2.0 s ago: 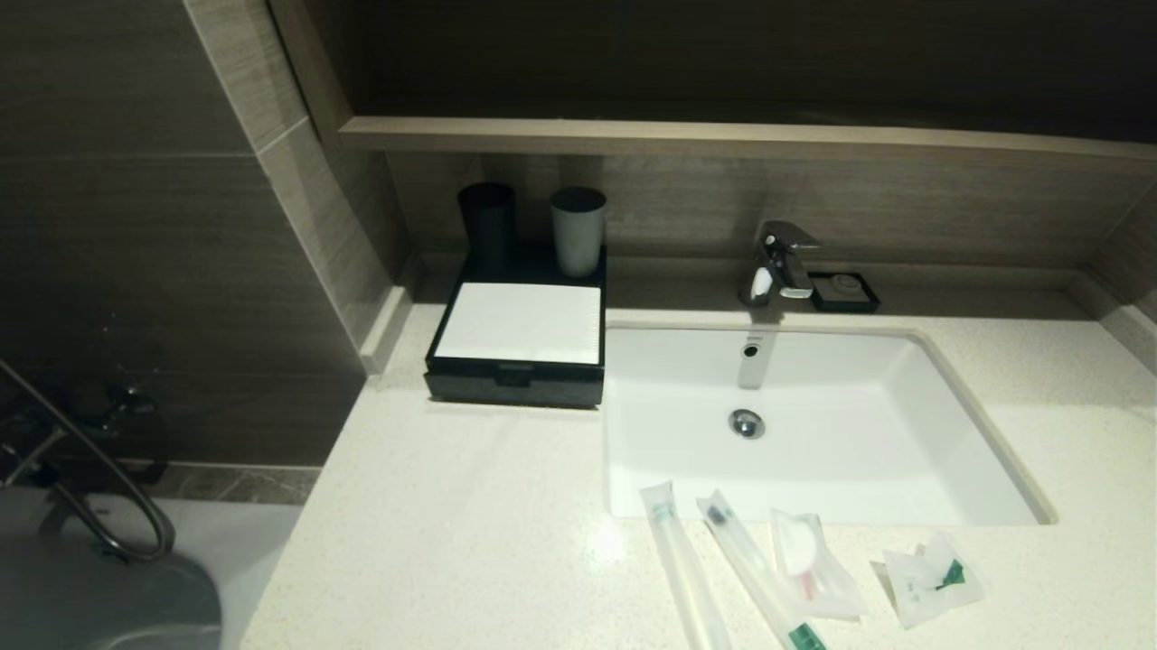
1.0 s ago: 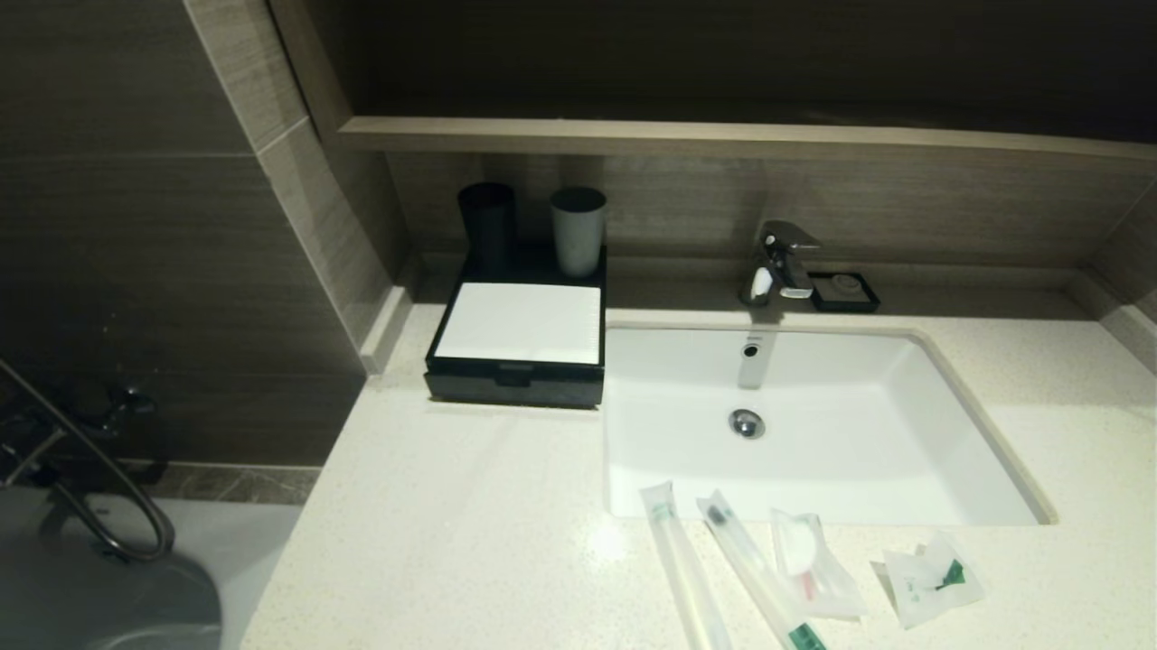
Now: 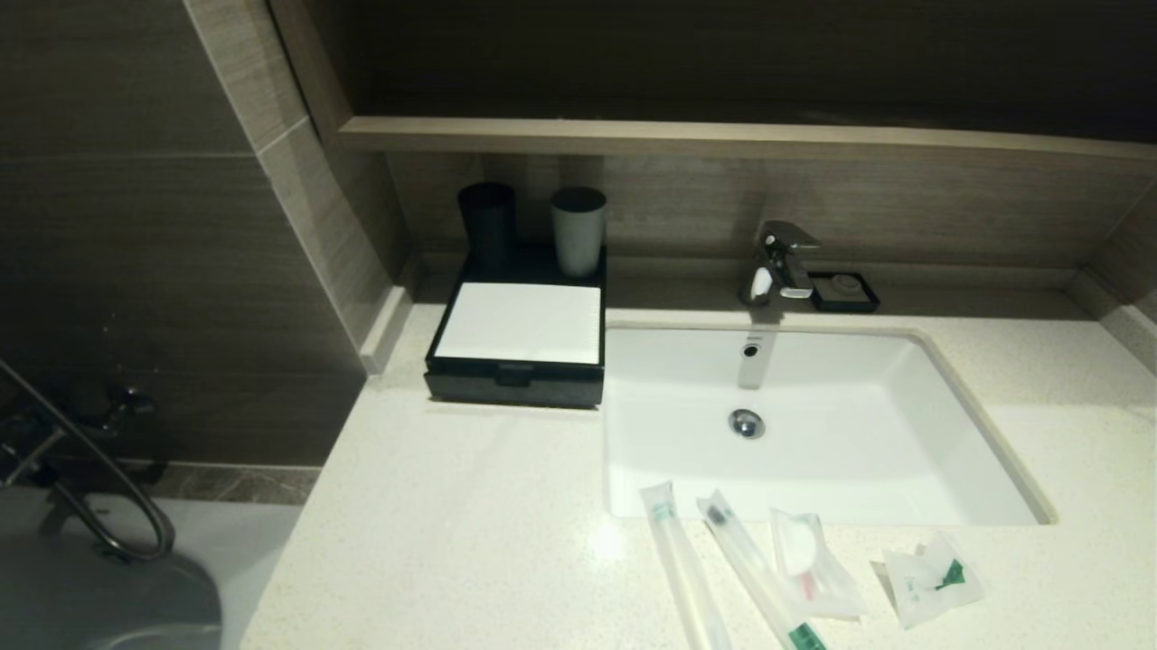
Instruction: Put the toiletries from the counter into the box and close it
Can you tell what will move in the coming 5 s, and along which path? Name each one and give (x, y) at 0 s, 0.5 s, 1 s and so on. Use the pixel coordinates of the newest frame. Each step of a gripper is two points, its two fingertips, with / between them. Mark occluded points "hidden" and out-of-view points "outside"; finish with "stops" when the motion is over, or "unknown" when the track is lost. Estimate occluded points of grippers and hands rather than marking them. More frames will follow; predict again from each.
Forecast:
robot's right gripper: outside outside (1076, 387)/(1080, 387) (908, 336)/(911, 336) (784, 338)/(787, 338) (693, 328)/(696, 327) (616, 340)/(619, 339) (579, 353)/(582, 353) (541, 361)/(545, 360) (513, 368)/(516, 367) (506, 372)/(509, 371)

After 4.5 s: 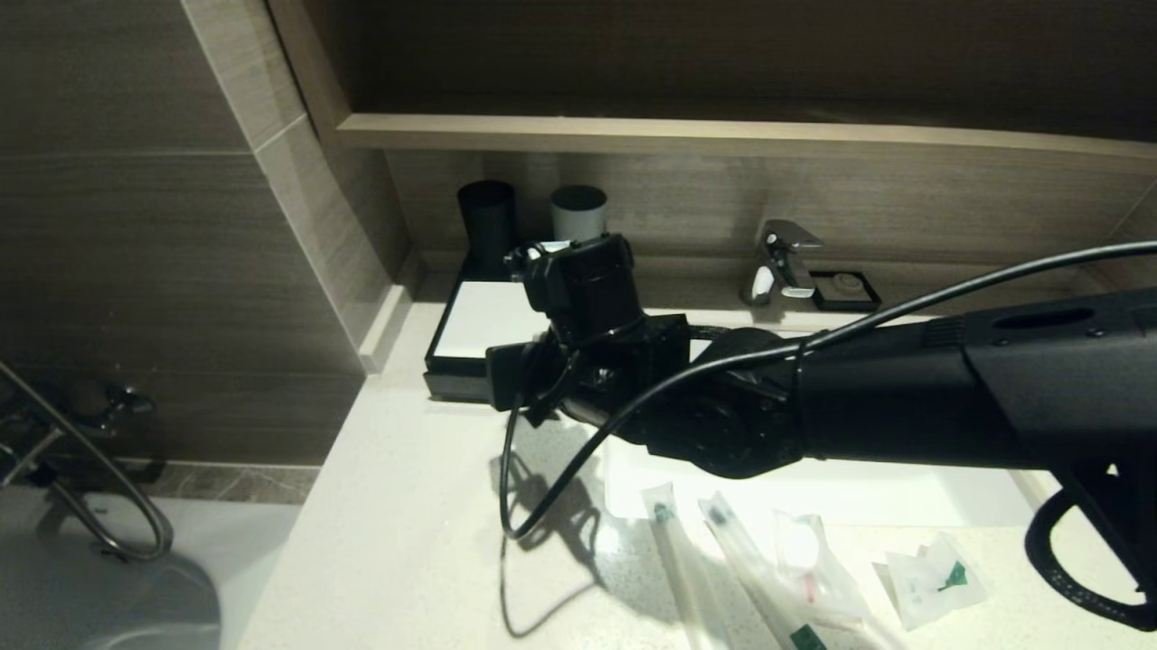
robot's right gripper: (512, 368)/(515, 367) (506, 372)/(509, 372) (508, 384)/(511, 384) (504, 395)/(507, 394) stops

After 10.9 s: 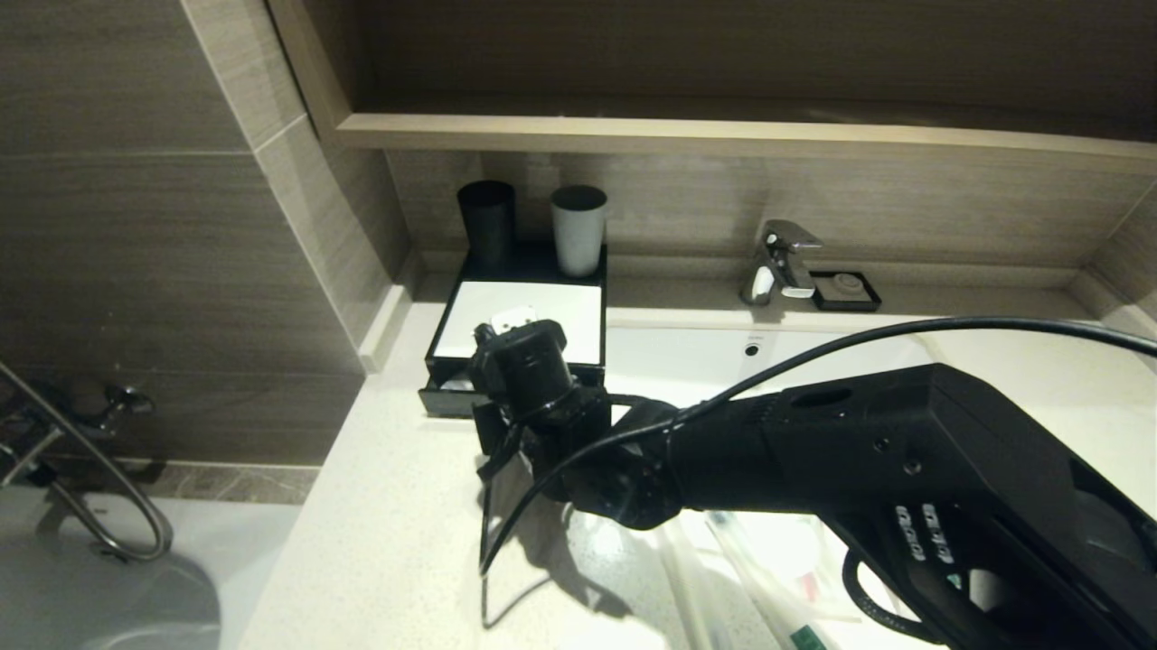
black toiletry box drawer: (515, 367) (513, 380) (512, 387) (510, 398) (510, 404) (508, 413) stops
robot's right gripper: (518, 408)/(521, 407) (512, 419)/(514, 418) (510, 428)/(513, 427) (510, 442)/(513, 441) (509, 450)/(512, 449) (509, 461)/(512, 460) (508, 465)/(511, 463) (506, 471)/(509, 469) (504, 470)/(507, 469) (495, 433)/(498, 432) (550, 363)/(553, 363)

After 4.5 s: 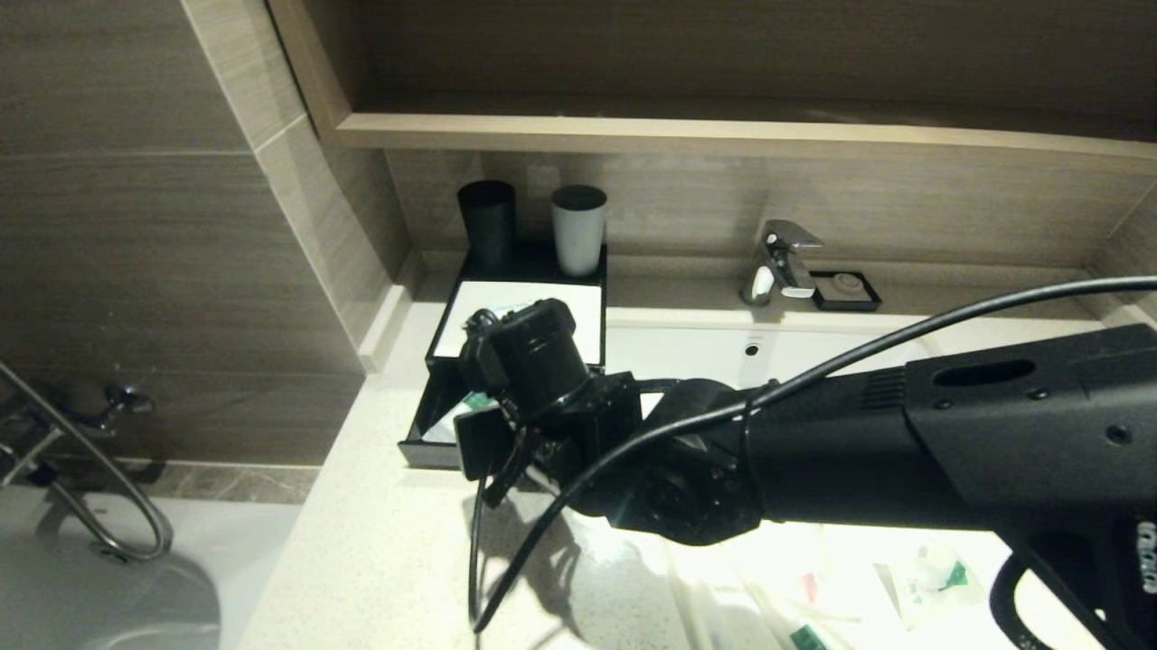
robot's right gripper: (496, 428)/(500, 427) (554, 360)/(557, 359) (635, 338)/(638, 338) (731, 390)/(735, 389) (823, 473)/(826, 471) (867, 537)/(870, 535) (887, 496)/(890, 495) (887, 465)/(891, 464) (844, 560)/(848, 558) (819, 642)/(823, 638) outside

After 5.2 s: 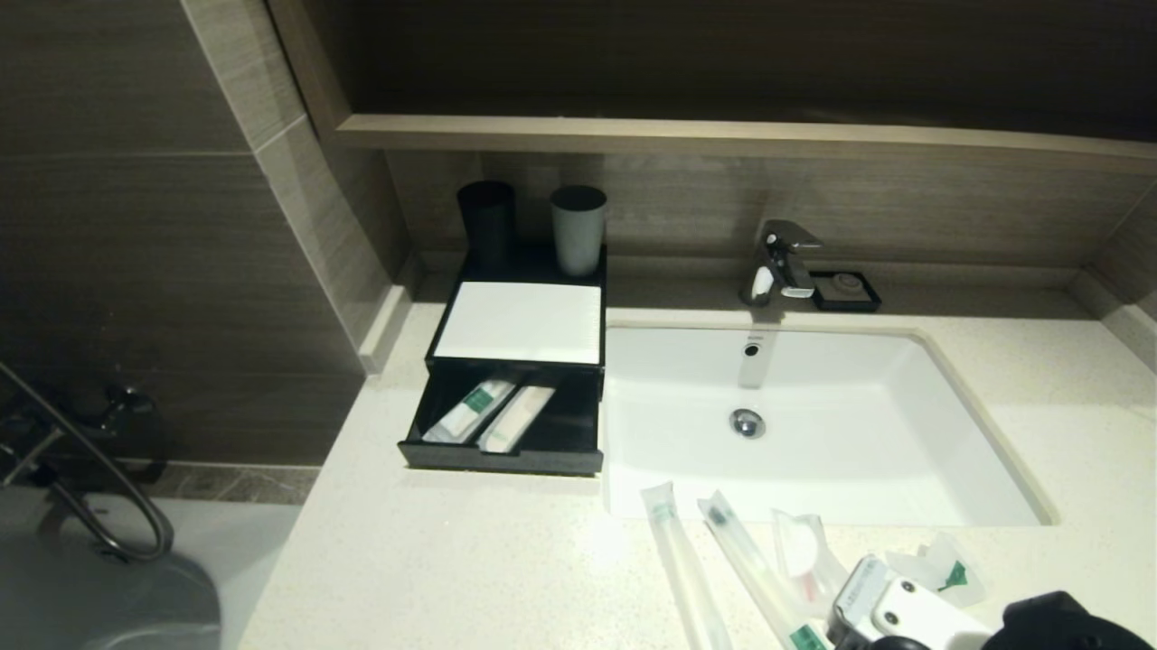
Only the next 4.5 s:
robot's right gripper: outside outside (886, 553)/(890, 552) (979, 465)/(983, 465) (957, 409)/(962, 409) (912, 503)/(914, 501) (886, 581)/(889, 578) outside outside outside

